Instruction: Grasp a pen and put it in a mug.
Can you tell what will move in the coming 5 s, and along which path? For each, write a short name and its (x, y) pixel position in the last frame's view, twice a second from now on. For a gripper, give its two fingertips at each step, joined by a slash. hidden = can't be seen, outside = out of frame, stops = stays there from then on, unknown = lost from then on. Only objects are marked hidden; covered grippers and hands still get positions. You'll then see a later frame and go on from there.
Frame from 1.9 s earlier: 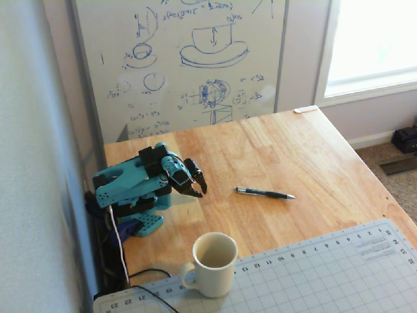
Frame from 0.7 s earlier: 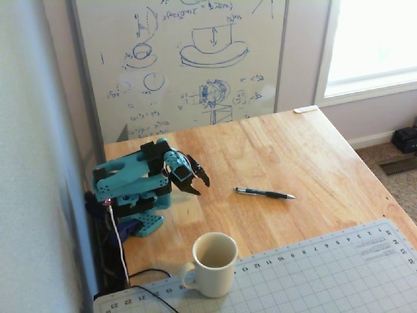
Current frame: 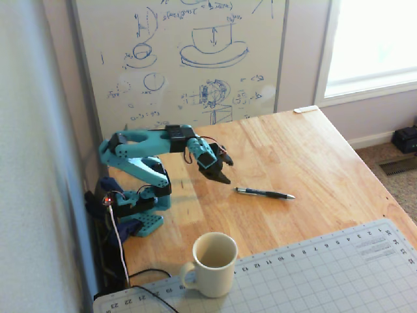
black and silver pen: (265, 193) (265, 193) (265, 193) (265, 193) (266, 197) (270, 191) (270, 176) (268, 167) (262, 166) (242, 167) (246, 161)
gripper: (231, 183)/(233, 171) (260, 176)/(260, 165) (267, 189)/(265, 178) (263, 204)/(260, 194) (263, 204)/(262, 200) (269, 199)/(269, 197) (270, 182)/(268, 182) (272, 168)/(271, 169) (266, 167)/(265, 169) (245, 167)/(244, 170) (248, 162)/(248, 164)

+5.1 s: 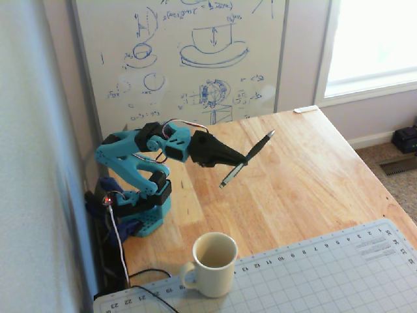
black and silver pen: (246, 160) (251, 166) (231, 183) (208, 209) (206, 218) (210, 219) (226, 225) (227, 235) (215, 270) stops
gripper: (249, 161)/(249, 163) (252, 171)/(253, 170) (230, 189)/(231, 188) (208, 213)/(210, 212) (206, 231)/(208, 230) (207, 214)/(209, 213) (225, 230)/(227, 228) (224, 237)/(227, 235) (228, 234)/(236, 227) (254, 201)/(255, 198) (250, 178)/(250, 178)

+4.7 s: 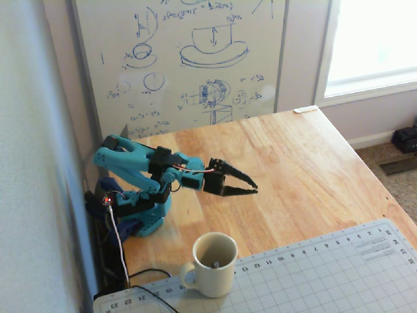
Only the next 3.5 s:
gripper: (258, 190)/(258, 190) (242, 174)/(242, 173) (223, 176)/(223, 175) (206, 193)/(206, 192) (204, 197)/(204, 197) stops

